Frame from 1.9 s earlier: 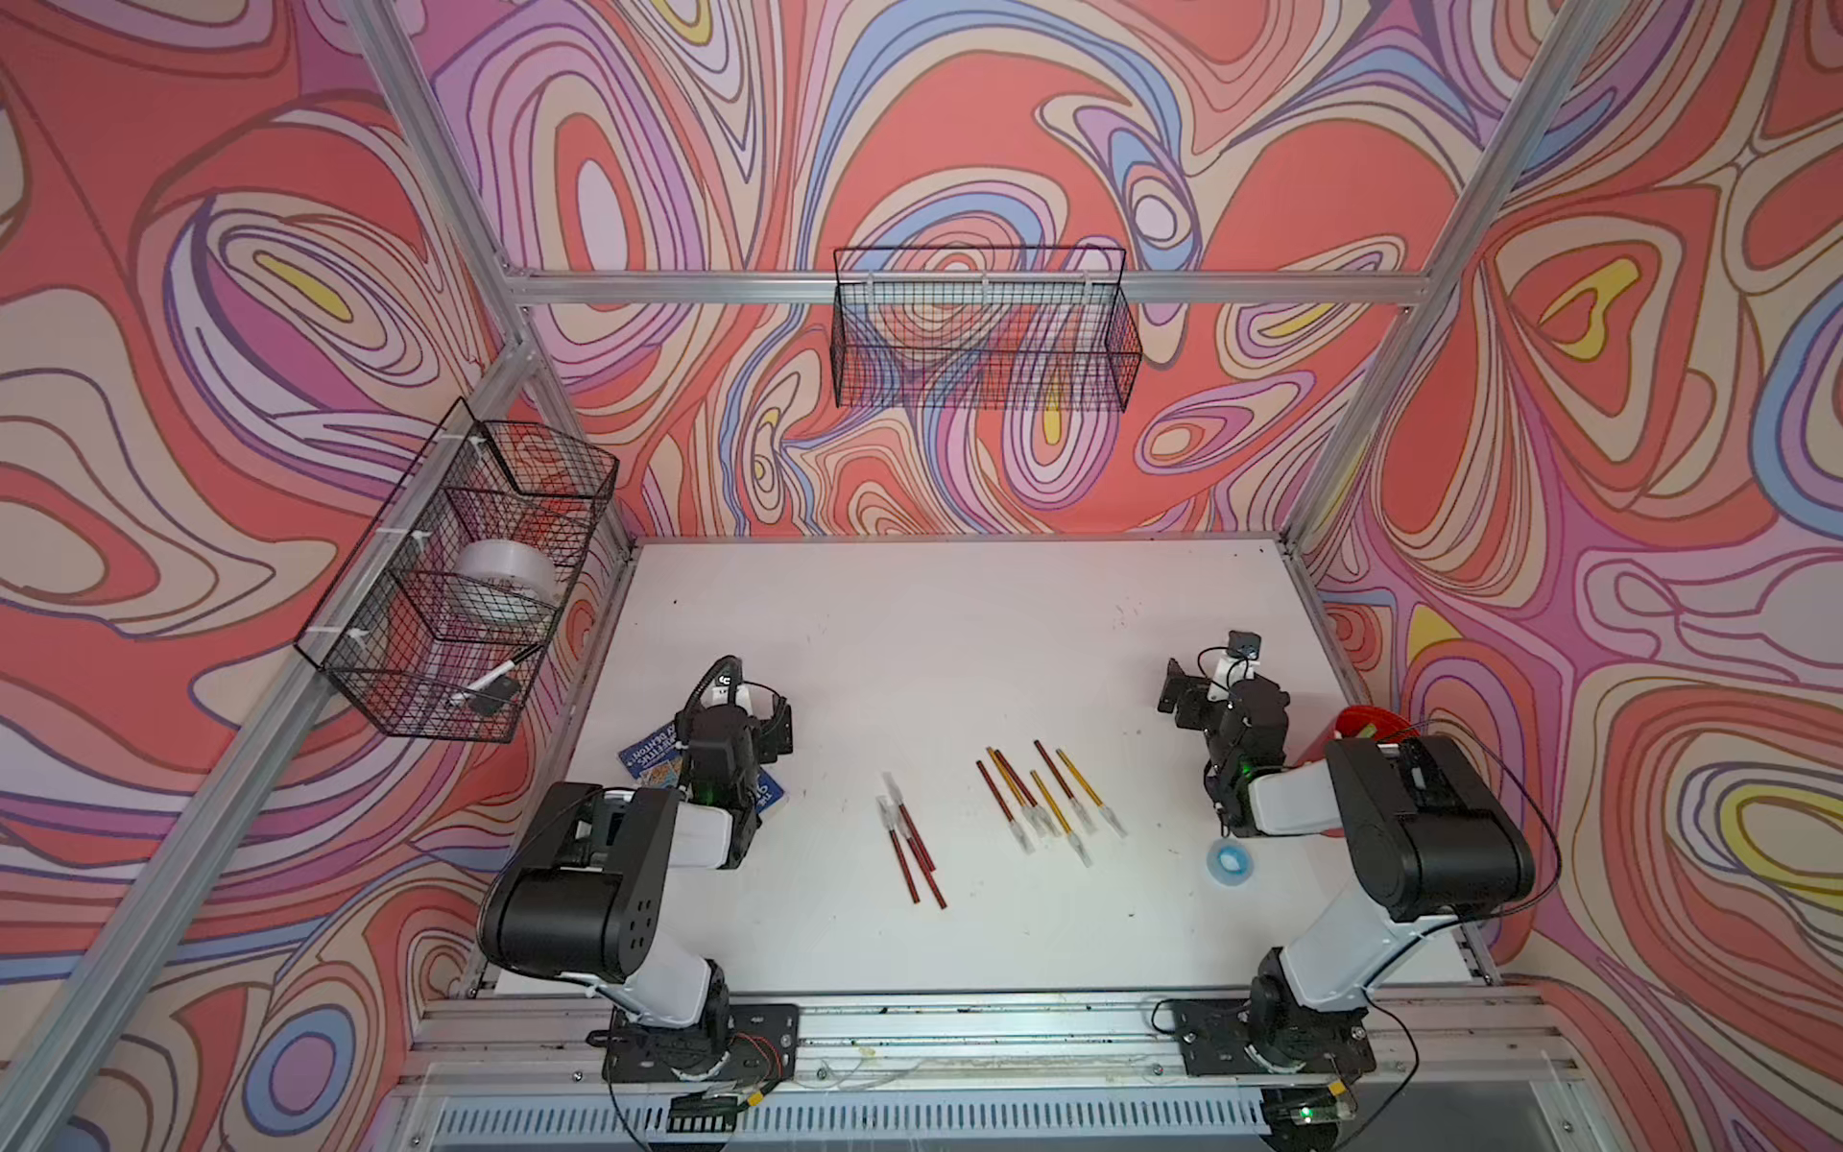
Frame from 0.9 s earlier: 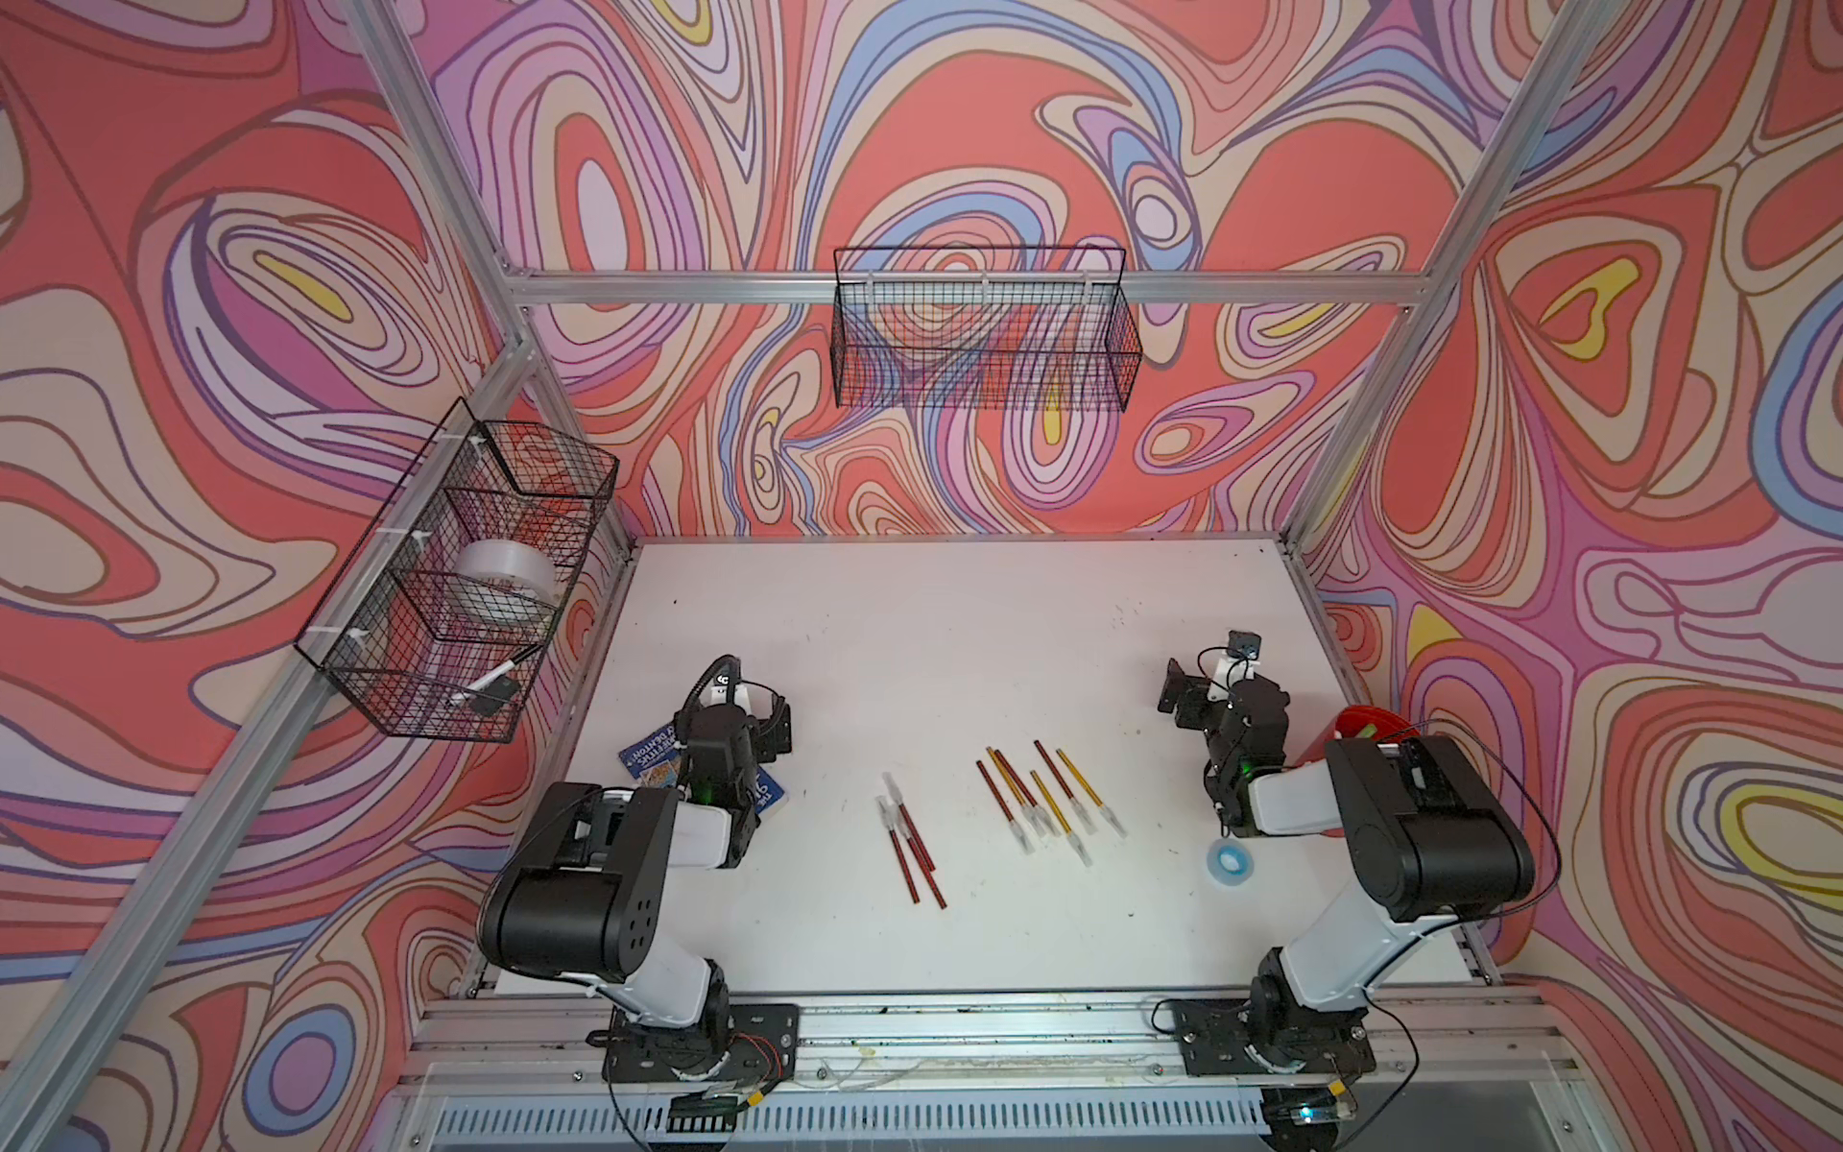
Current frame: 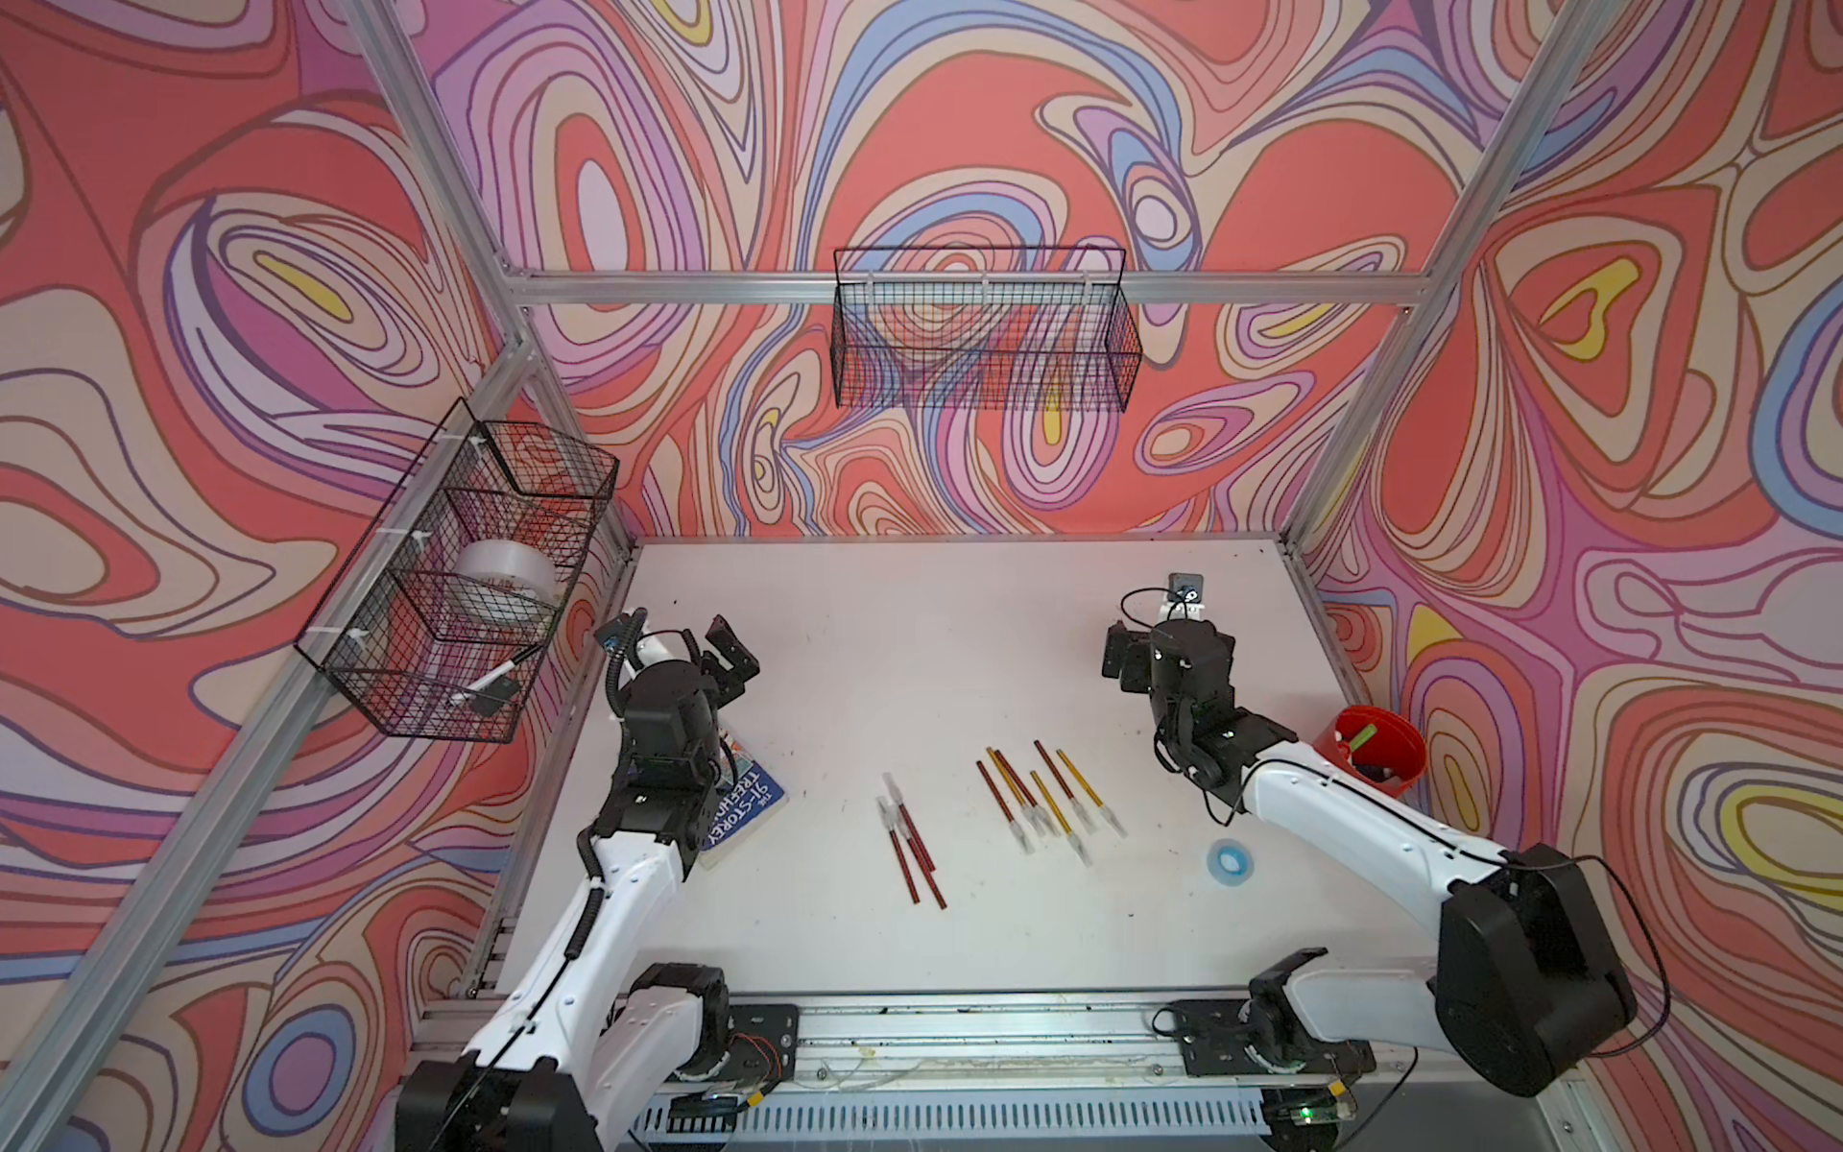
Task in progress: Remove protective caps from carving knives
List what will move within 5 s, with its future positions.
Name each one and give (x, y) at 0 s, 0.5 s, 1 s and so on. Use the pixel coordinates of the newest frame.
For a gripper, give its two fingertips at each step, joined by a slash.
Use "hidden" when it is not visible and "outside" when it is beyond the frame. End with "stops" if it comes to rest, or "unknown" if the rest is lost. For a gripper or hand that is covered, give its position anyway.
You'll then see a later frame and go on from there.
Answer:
gold carving knife: (1086, 786) (1086, 786) (1086, 786) (1083, 785) (1077, 782) (1062, 760) (1021, 725) (993, 711) (982, 711) stops
clear protective cap: (1112, 821) (1112, 821) (1112, 821) (1106, 819) (1091, 814) (1074, 790) (1033, 754) (1002, 741) (988, 742) (973, 743) hidden
robot's left gripper: (656, 660)/(722, 619) (717, 664)/(761, 630) (758, 695)/(802, 660) (768, 703)/(812, 668) (777, 704)/(819, 670) (777, 704)/(819, 670) (779, 713)/(820, 679) (827, 722)/(875, 703) (862, 740)/(914, 729) (878, 738)/(930, 730) (910, 743)/(948, 743)
robot's right gripper: (1121, 625)/(1196, 631) (1103, 702)/(1107, 701) (1086, 766)/(1103, 764) (1070, 775)/(1085, 773) (1060, 756)/(1067, 755) (1043, 725)/(1046, 725) (1004, 684)/(1006, 683) (971, 676)/(974, 676) stops

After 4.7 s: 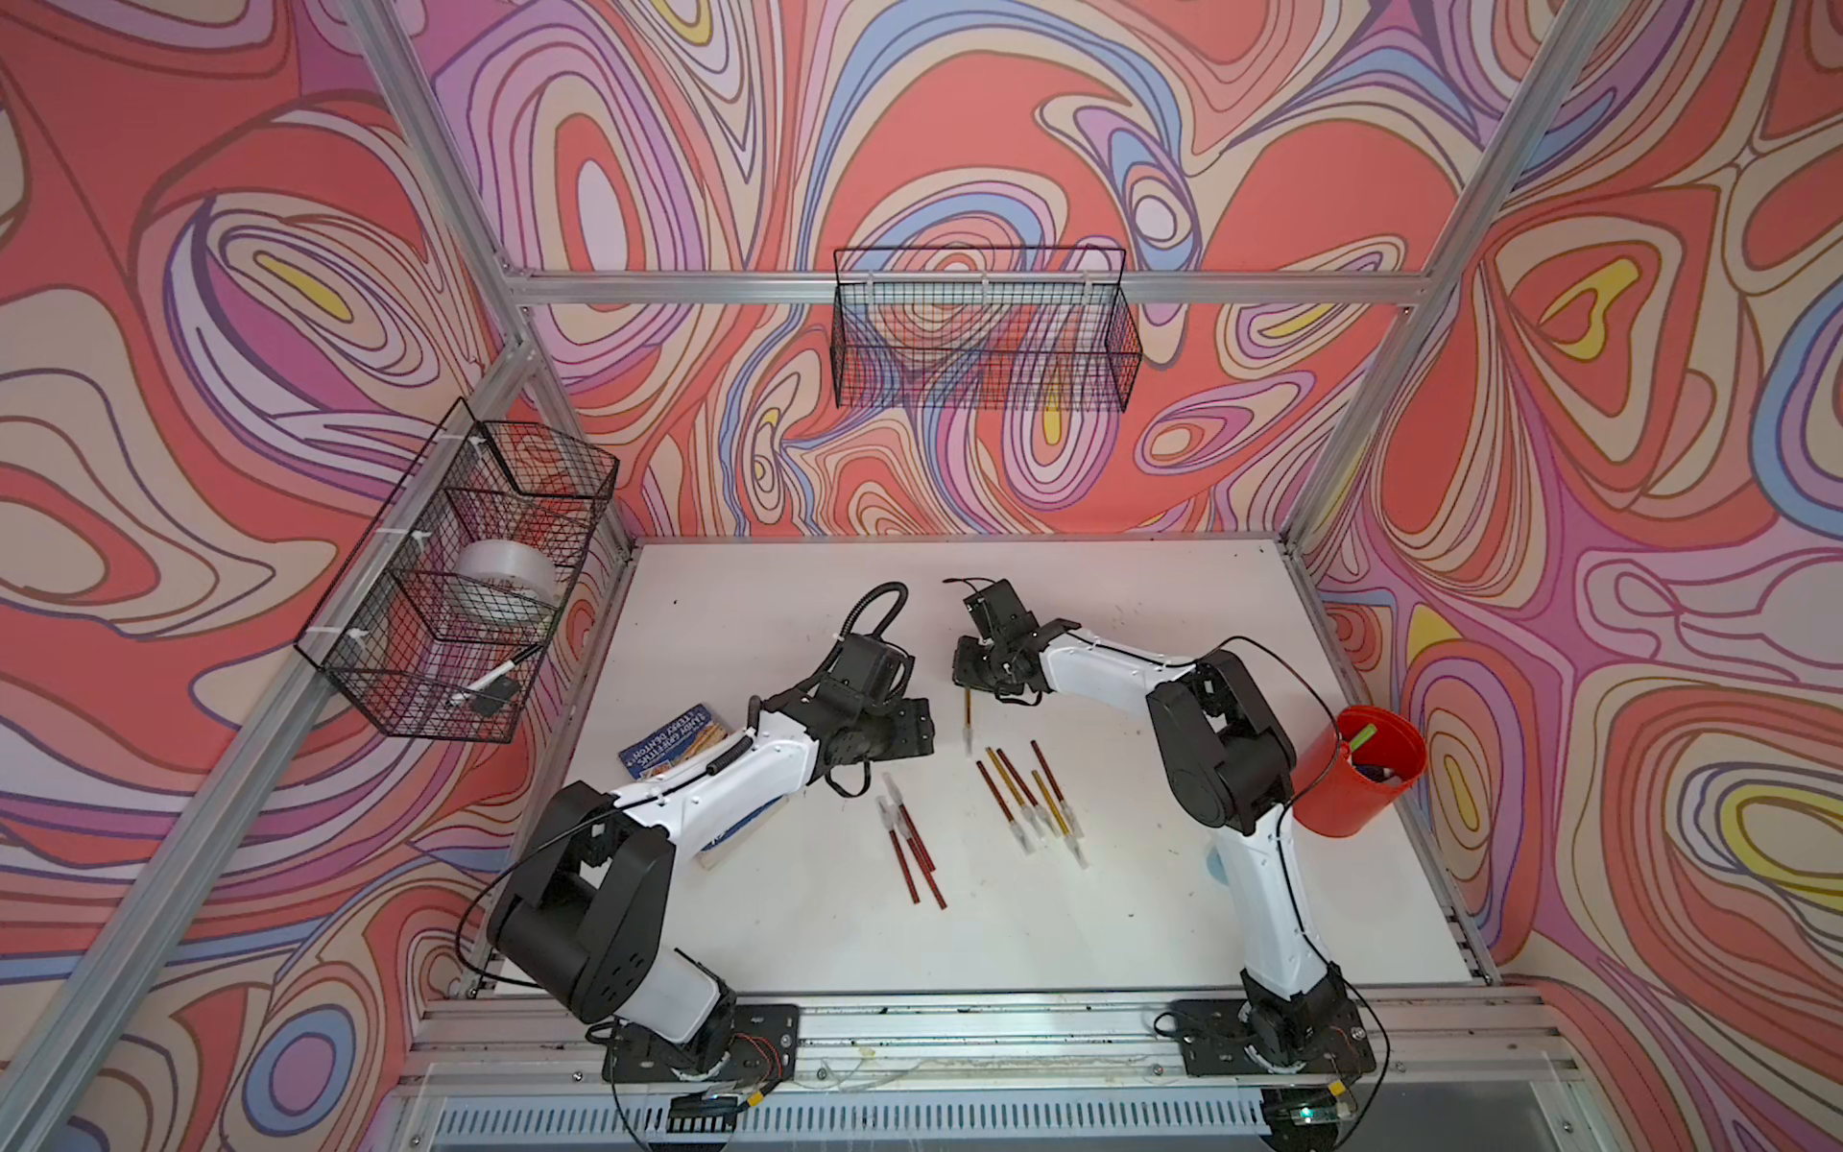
robot's left gripper: (882, 737)/(934, 730) (930, 736)/(943, 735) (966, 751)/(967, 751) (990, 735)/(990, 735) (982, 744)/(982, 744) (974, 749)/(975, 749) (967, 747)/(968, 747) (959, 725)/(959, 725) (964, 705)/(965, 705) (963, 694)/(964, 693) (967, 682)/(968, 682)
robot's right gripper: (957, 670)/(977, 675) (963, 656)/(963, 656) (956, 660)/(956, 660) (964, 668)/(965, 668) (969, 667)/(969, 667) (977, 672)/(977, 672) (987, 681)/(987, 681) (1003, 685)/(1003, 685) (1006, 693)/(1006, 693) (1015, 706)/(1015, 706) (1019, 716)/(1026, 716)

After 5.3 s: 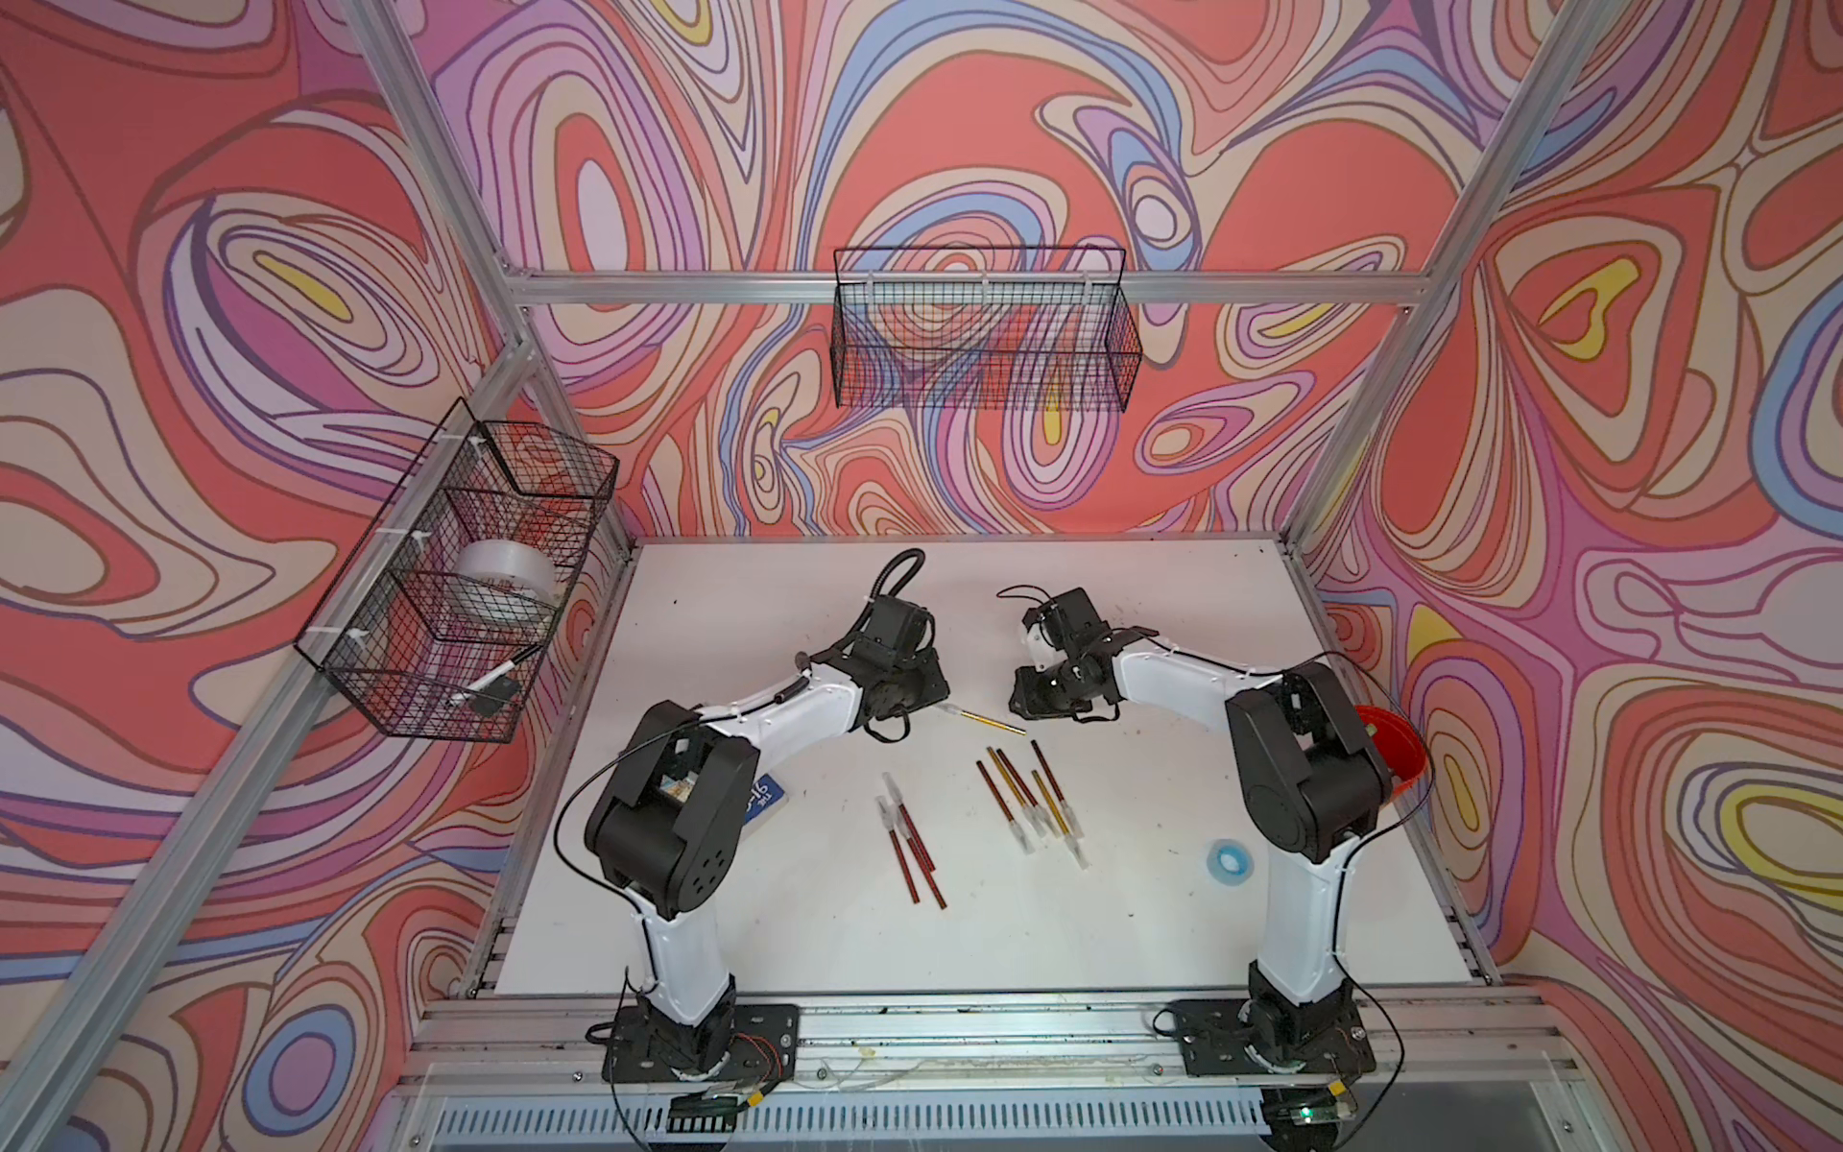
gold carving knife: (988, 720) (988, 717) (979, 734) (978, 740) (979, 739) (976, 727) (968, 701) (956, 689) (869, 657) (763, 617) (705, 584)
robot's left gripper: (926, 688)/(946, 680) (855, 707)/(894, 684) (837, 719)/(878, 693) (835, 723)/(876, 697) (831, 724)/(871, 697) (827, 728)/(866, 703) (830, 732)/(863, 710) (877, 718)/(912, 700) (926, 703)/(954, 694) (838, 656)/(858, 645) (728, 585)/(748, 575)
robot's right gripper: (1011, 708)/(1027, 707) (979, 702)/(996, 695) (974, 715)/(989, 705) (944, 732)/(958, 719) (950, 740)/(963, 725) (941, 716)/(944, 712) (937, 687)/(942, 683) (941, 638)/(946, 638) (933, 652)/(933, 652) (931, 648)/(932, 648) (937, 681)/(937, 682)

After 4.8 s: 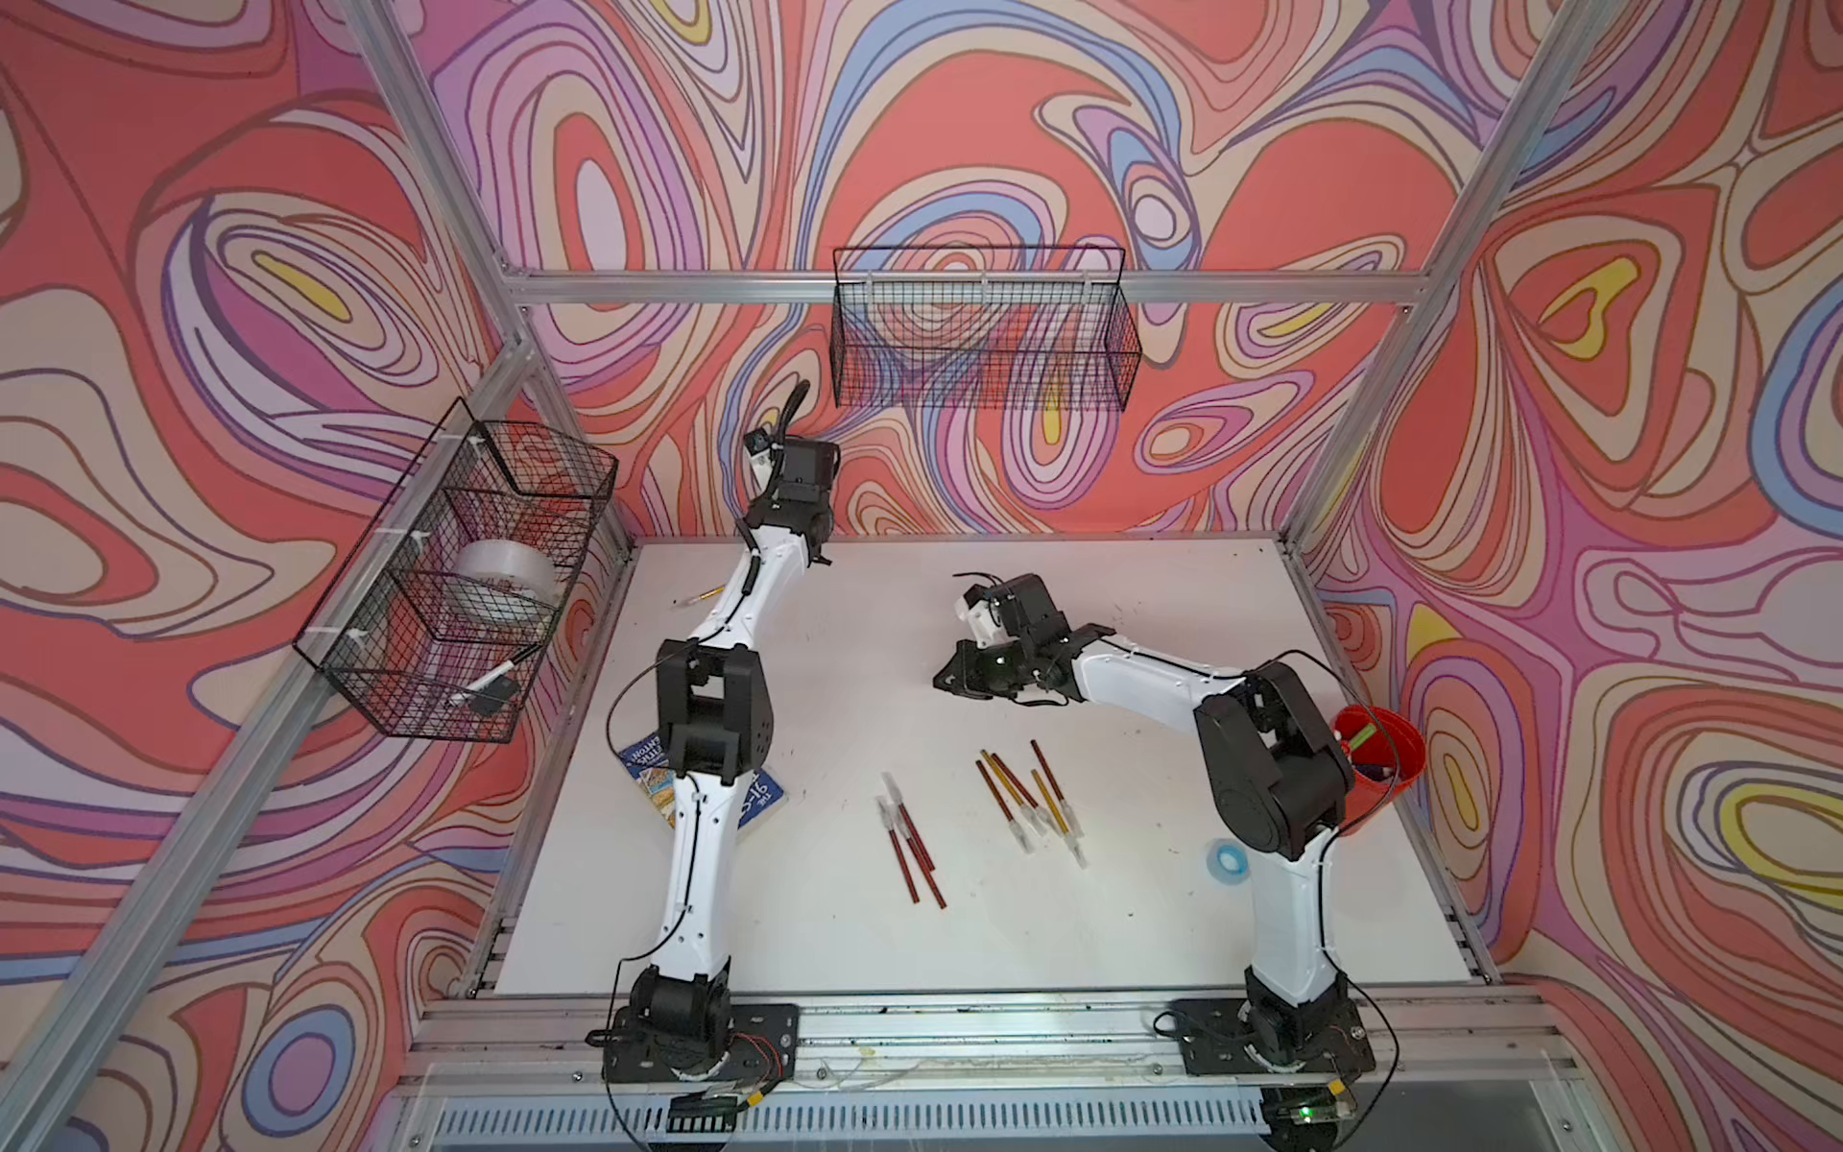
gold carving knife: (700, 593) (712, 570) (720, 556) (720, 556) (720, 556) (720, 556) hidden hidden hidden (720, 556) (720, 561)
robot's left gripper: (767, 508)/(790, 497) (644, 572)/(663, 556) (675, 604)/(694, 590) (680, 609)/(699, 595) (680, 603)/(703, 586) (683, 572)/(722, 529) (702, 565)/(724, 517) (711, 548)/(720, 502) (703, 532)/(709, 486) (691, 540)/(696, 493) (693, 555)/(698, 507)

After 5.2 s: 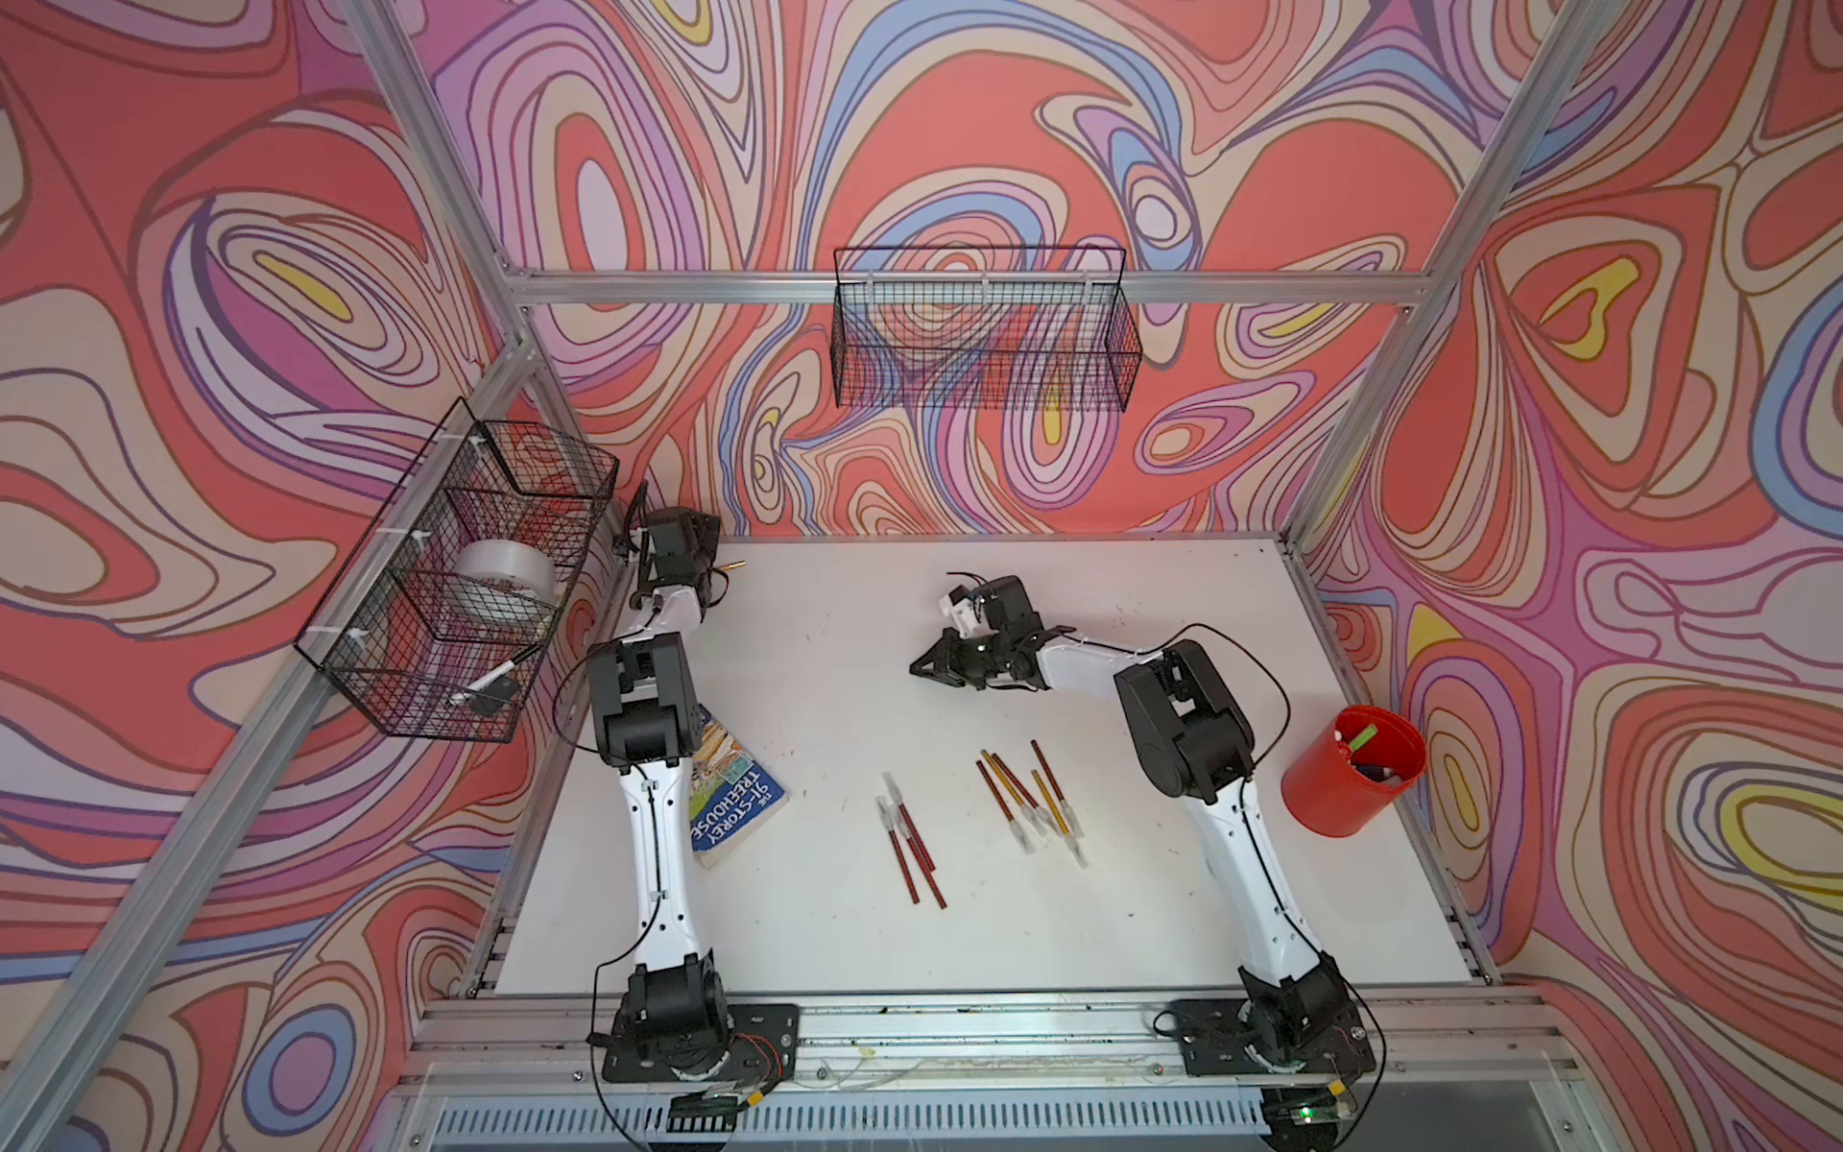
gold carving knife: (720, 564) (737, 593) (739, 612) (739, 616) (737, 611) (744, 613) (755, 635) stops
robot's left gripper: (698, 560)/(704, 512) (726, 586)/(732, 536) (706, 538)/(713, 490) (711, 568)/(718, 543) (716, 596)/(724, 576) (723, 609)/(733, 587) (767, 626)/(778, 604) (768, 631)/(780, 606) (740, 623)/(759, 596) (736, 626)/(758, 603) (743, 642)/(768, 620)
robot's right gripper: (913, 670)/(913, 670) (915, 675)/(915, 675) (905, 684)/(905, 685) (908, 687)/(908, 687) (909, 688)/(909, 688) (911, 692)/(911, 692) (902, 695)/(902, 695) (892, 690)/(892, 690) (873, 641)/(873, 641) (888, 666)/(888, 666) (892, 669)/(892, 669)

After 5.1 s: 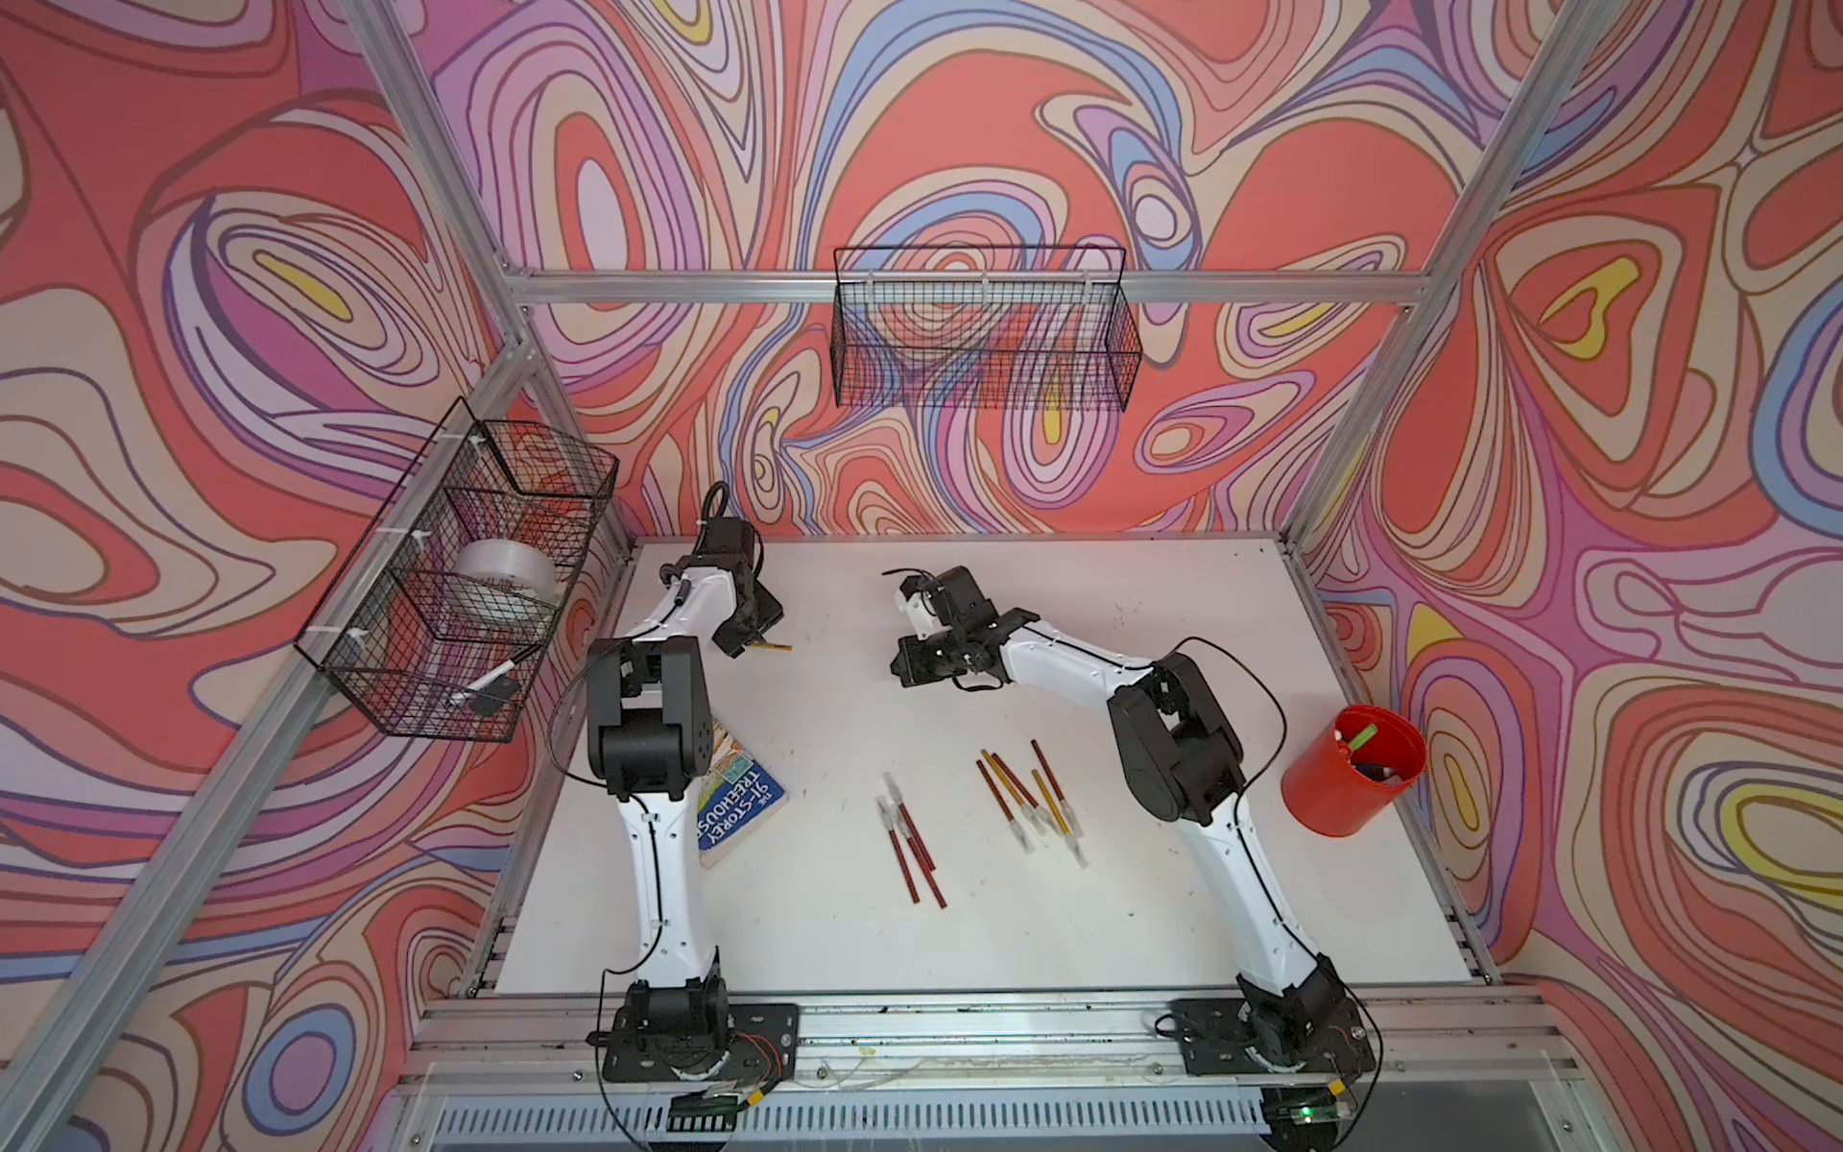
gold carving knife: (760, 645) (766, 636) (763, 642) (761, 647) (758, 652) (755, 661) (766, 678) (833, 694) (892, 693) (930, 688) (936, 688)
robot's left gripper: (743, 643)/(767, 621) (748, 642)/(768, 625) (752, 641)/(765, 630) (741, 642)/(757, 631) (737, 653)/(755, 642) (741, 657)/(752, 651) (755, 674)/(757, 672) (828, 685)/(830, 684) (896, 685)/(898, 684) (933, 676)/(935, 675) (942, 673)/(945, 672)
robot's right gripper: (893, 669)/(893, 668) (895, 670)/(895, 670) (898, 671)/(898, 671) (901, 667)/(901, 667) (904, 671)/(904, 671) (903, 665)/(904, 665) (909, 667)/(909, 667) (927, 674)/(928, 674) (947, 677)/(951, 678) (931, 661)/(943, 664) (929, 649)/(941, 652)

